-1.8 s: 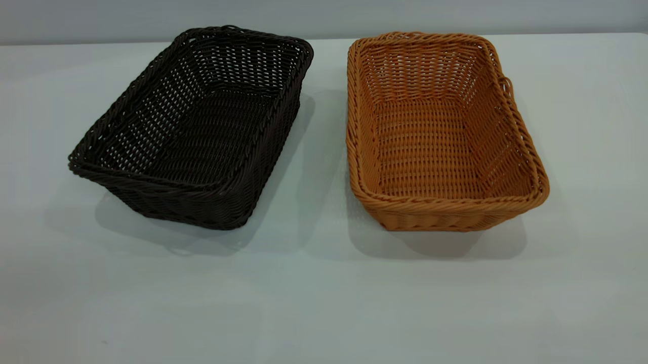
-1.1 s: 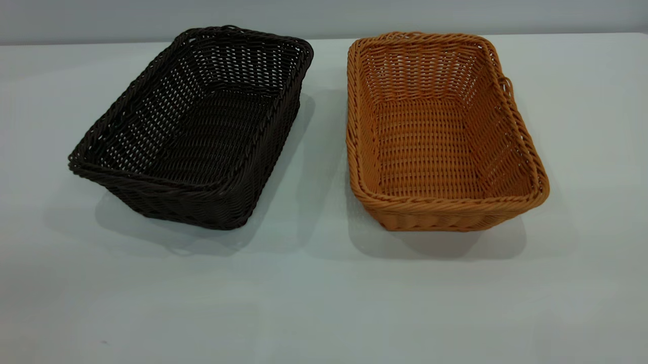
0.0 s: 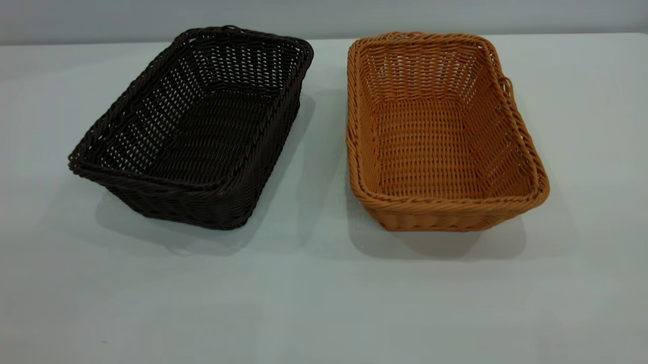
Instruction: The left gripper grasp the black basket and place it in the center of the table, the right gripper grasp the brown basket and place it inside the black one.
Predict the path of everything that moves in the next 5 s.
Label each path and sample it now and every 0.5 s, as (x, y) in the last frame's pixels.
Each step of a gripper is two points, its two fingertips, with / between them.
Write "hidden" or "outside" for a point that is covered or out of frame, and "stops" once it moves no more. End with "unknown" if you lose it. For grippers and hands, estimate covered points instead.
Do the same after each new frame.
black wicker basket: (195, 127) (195, 127) (195, 127) (195, 127) (195, 127) (197, 126) (201, 99) (203, 94) (204, 92) (204, 90) (271, 123)
brown wicker basket: (440, 132) (440, 132) (440, 132) (440, 132) (440, 132) (440, 132) (440, 132) (440, 132) (466, 105) (493, 77) (541, 23)
robot's left gripper: outside outside outside (76, 48)/(116, 54) (136, 95)/(170, 101) (154, 106)/(160, 107) (158, 67)/(163, 68) (160, 60)/(164, 61) (160, 59)/(165, 60) (162, 45)/(167, 47) (276, 69)/(277, 73)
robot's right gripper: outside outside outside outside outside (623, 78)/outside (482, 130)/(529, 175) (413, 188)/(446, 236) (418, 216)/(436, 245) (507, 180)/(514, 190) (573, 43)/(577, 54)

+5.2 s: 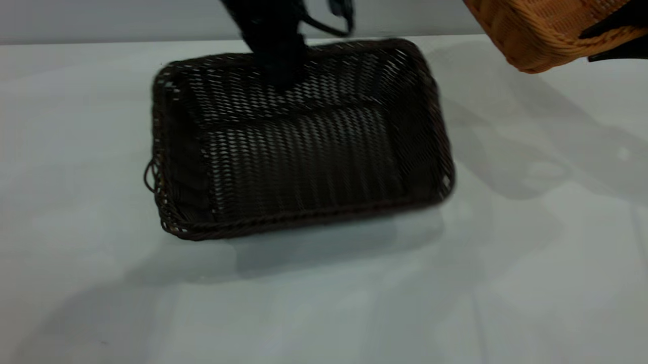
black wicker basket: (301, 138) (338, 181) (339, 187) (339, 192) (339, 196) (338, 198) (335, 199) stops
brown wicker basket: (559, 2) (570, 13) (527, 32) (484, 51) (434, 75) (367, 111) (335, 145) (333, 159) (337, 164) stops
robot's left gripper: (309, 83)/(310, 87) (346, 119)/(346, 125) (342, 108)/(347, 144) (192, 4)/(216, 26) outside/(98, 3) outside outside outside outside outside outside
robot's right gripper: (587, 42)/(592, 54) (613, 63)/(618, 73) (617, 76)/(622, 86) (591, 104)/(598, 114) (548, 119)/(558, 126) (474, 145)/(486, 149) (463, 173)/(474, 175) (452, 164)/(465, 166) (442, 173)/(477, 176) (494, 86)/(543, 77) outside

